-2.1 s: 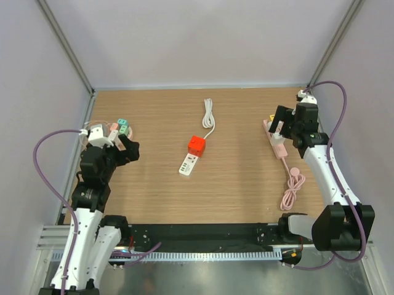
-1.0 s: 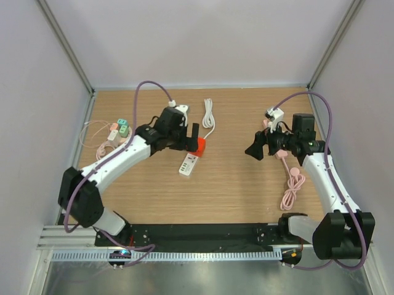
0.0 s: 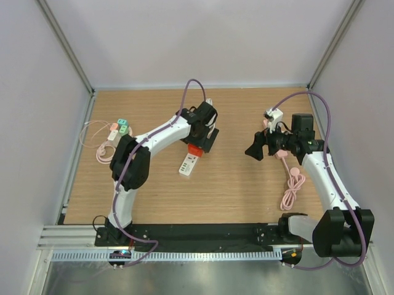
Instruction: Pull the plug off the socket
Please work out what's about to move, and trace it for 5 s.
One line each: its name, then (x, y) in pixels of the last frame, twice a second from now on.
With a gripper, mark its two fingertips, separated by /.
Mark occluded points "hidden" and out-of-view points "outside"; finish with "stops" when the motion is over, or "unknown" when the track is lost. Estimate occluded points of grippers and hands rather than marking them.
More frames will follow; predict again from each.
red cube plug adapter: (196, 146) (196, 146) (204, 146) (209, 143) (213, 140) (214, 138) (214, 138) (213, 138) (202, 138) (184, 140) (172, 148)
white power strip: (191, 159) (193, 161) (207, 161) (219, 157) (224, 152) (227, 149) (227, 149) (229, 148) (242, 140) (236, 132) (235, 112)
robot's left gripper: (189, 144)/(206, 151) (191, 145)/(203, 150) (199, 145)/(211, 142) (205, 147)/(215, 139) (208, 145)/(217, 137) (211, 141)/(220, 133) (211, 142)/(220, 134) (210, 143)/(219, 135) (202, 141)/(212, 134) (176, 144)/(188, 142) (162, 153)/(175, 151)
robot's right gripper: (246, 152)/(259, 142) (245, 153)/(257, 144) (218, 161)/(229, 159) (212, 155)/(226, 155) (215, 161)/(221, 161) (221, 156)/(226, 156) (221, 156)/(227, 155) (221, 155)/(226, 154) (236, 150)/(242, 150) (229, 135)/(234, 135) (226, 113)/(231, 113)

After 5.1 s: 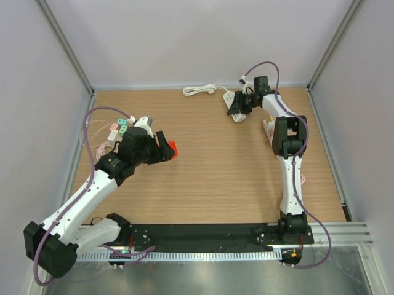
red cube plug adapter: (168, 150) (167, 150) (166, 149) (160, 134) (154, 114) (153, 107) (151, 107) (148, 109) stops
robot's left gripper: (161, 154)/(174, 151) (162, 155)/(174, 152) (162, 155)/(174, 152) (154, 138)/(165, 132) (152, 118)/(160, 111) (153, 111)/(161, 103) (147, 113)/(157, 102) (135, 101)/(147, 90) (135, 108)/(148, 97) (142, 130)/(153, 119) (144, 140)/(157, 135)
robot's right gripper: (227, 114)/(232, 115) (226, 110)/(238, 110) (238, 104)/(254, 101) (232, 119)/(244, 114) (236, 145)/(247, 137) (237, 146)/(248, 138) (240, 146)/(250, 138) (244, 144)/(255, 137) (259, 138)/(273, 133) (271, 139)/(289, 135) (275, 147)/(293, 142)

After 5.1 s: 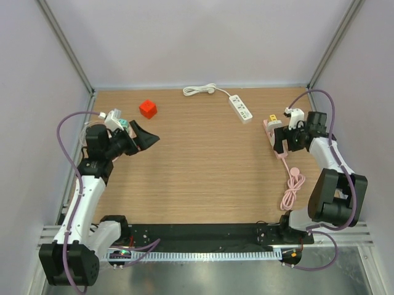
long pink power strip: (275, 139) (275, 139) (275, 139) (268, 141) (259, 147) (247, 156) (243, 159) (243, 159) (236, 162) (227, 163) (224, 158)
flat white plug: (275, 125) (275, 125) (275, 125) (264, 128) (252, 134) (238, 143) (232, 147) (232, 147) (227, 148) (218, 148) (214, 142)
small yellow plug: (273, 118) (273, 118) (273, 118) (261, 122) (247, 130) (232, 140) hidden hidden hidden hidden hidden
small pink plug: hidden hidden hidden (263, 134) (256, 138) (243, 147) (238, 151) (238, 151) (232, 153) (223, 154) (219, 150)
white block charger: (279, 137) (279, 137) (279, 137) (272, 138) (263, 141) (251, 148) (246, 152) (246, 152) (240, 156) (230, 160) (225, 158)
robot's left gripper: (145, 142)/(158, 137) (146, 145)/(160, 140) (147, 146)/(160, 141) (153, 145)/(163, 139) (178, 152)/(186, 144) (202, 153)/(214, 149) (218, 153)/(229, 152) (224, 150)/(232, 151) (230, 150)/(233, 150) (214, 153)/(216, 155) (211, 145)/(213, 147)
robot's right gripper: (274, 148)/(293, 143) (271, 153)/(288, 146) (272, 154)/(287, 149) (274, 151)/(283, 148) (262, 154)/(270, 150) (254, 162)/(260, 156) (251, 164)/(257, 157) (251, 164)/(257, 157) (251, 164)/(257, 158) (245, 168)/(252, 157) (233, 169)/(236, 164)

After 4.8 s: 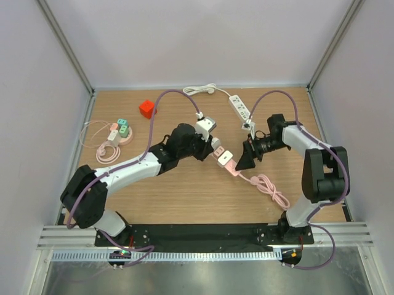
long pink power strip: (224, 159) (225, 156) (227, 152) (229, 150) (228, 146) (234, 138) (237, 139) (241, 137) stops
flat white plug: (214, 143) (214, 140) (215, 136) (218, 133) (214, 130) (204, 124) (186, 120) (161, 115) (160, 115) (159, 118) (158, 122)
small yellow plug: hidden hidden (211, 131) (215, 128) (214, 126) (219, 123) (222, 123) (225, 121) stops
small pink plug: (219, 151) (219, 148) (220, 144) (223, 142) (221, 140) (225, 133) (228, 134) (231, 133) stops
white block charger: (225, 159) (225, 156) (226, 153) (228, 151) (224, 149) (229, 143) (232, 143) (236, 142) stops
robot's left gripper: (211, 147)/(213, 149) (211, 142)/(214, 144) (212, 140)/(214, 142) (215, 133)/(218, 136) (212, 134)/(215, 136) (205, 127)/(208, 130) (178, 121)/(182, 122) (160, 118)/(162, 117) (160, 118)/(163, 117) (157, 120)/(162, 117) (147, 125)/(161, 120)
robot's right gripper: (236, 168)/(240, 161) (232, 165)/(230, 161) (231, 164)/(230, 162) (228, 163)/(230, 160) (226, 161)/(228, 159) (233, 156)/(237, 156) (239, 153)/(242, 153) (241, 152)/(245, 152) (242, 153)/(246, 152) stops

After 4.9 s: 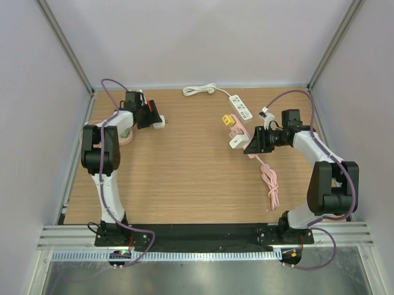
long pink power strip: (244, 136) (242, 139) (235, 144) (230, 147) (227, 148) (230, 144) (230, 139) (234, 135) (243, 131) stops
small yellow plug: (228, 120) (225, 125) (215, 132) (211, 136) (208, 140) (212, 137) (213, 132) (201, 129) (179, 130) (162, 127) (159, 118)
small pink plug: (235, 132) (233, 136) (225, 144) (222, 149) (220, 153) (222, 148) (223, 144) (227, 139) (236, 134) stops
white block charger: (239, 141) (238, 146) (231, 152) (228, 156) (226, 159) (228, 156) (228, 152) (231, 148) (239, 144) stops
robot's left gripper: (150, 125)/(162, 121) (144, 119)/(160, 112) (161, 141)/(176, 138) (174, 148)/(188, 146) (194, 150)/(207, 141) (213, 136)/(215, 134) (212, 131)/(214, 128) (207, 132)/(210, 130) (180, 131)/(182, 129) (160, 126)/(162, 122) (159, 118)/(162, 115)
robot's right gripper: (245, 152)/(249, 152) (244, 155)/(248, 155) (239, 160)/(242, 158) (236, 163)/(239, 160) (236, 164)/(239, 160) (237, 161)/(241, 157) (238, 155)/(244, 151) (252, 146)/(259, 144) (249, 149)/(255, 147) stops

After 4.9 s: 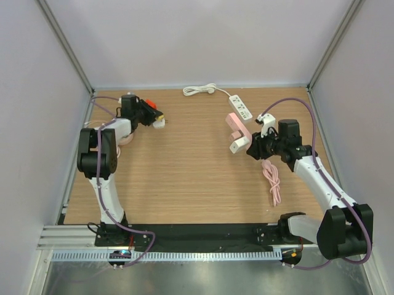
long pink power strip: (243, 132) (244, 132) (241, 134) (237, 136) (236, 137) (236, 136) (237, 136) (237, 135) (234, 132) (239, 131) (245, 131)
small yellow plug: (159, 117) (159, 123) (159, 133) (159, 135) (159, 135) (159, 135) (159, 135) (159, 135) (159, 135) hidden hidden
small pink plug: (236, 136) (237, 135) (233, 138) (230, 141) (229, 142) (230, 142) (230, 141) (230, 140) (223, 137) (196, 134) (169, 130)
robot's left gripper: (159, 117)/(162, 114) (154, 124)/(161, 115) (145, 116)/(155, 107) (184, 140)/(193, 135) (207, 154)/(214, 149) (219, 149)/(228, 140) (227, 142)/(234, 134) (230, 139)/(234, 135) (222, 138)/(226, 133) (200, 136)/(204, 132) (166, 134)/(170, 128)
robot's right gripper: (248, 152)/(253, 149) (249, 151)/(254, 149) (247, 153)/(252, 150) (242, 157)/(246, 153) (242, 156)/(246, 153) (242, 156)/(247, 152) (243, 154)/(248, 151) (245, 153)/(250, 150) (243, 150)/(249, 147) (256, 145)/(263, 143) (251, 150)/(257, 147)

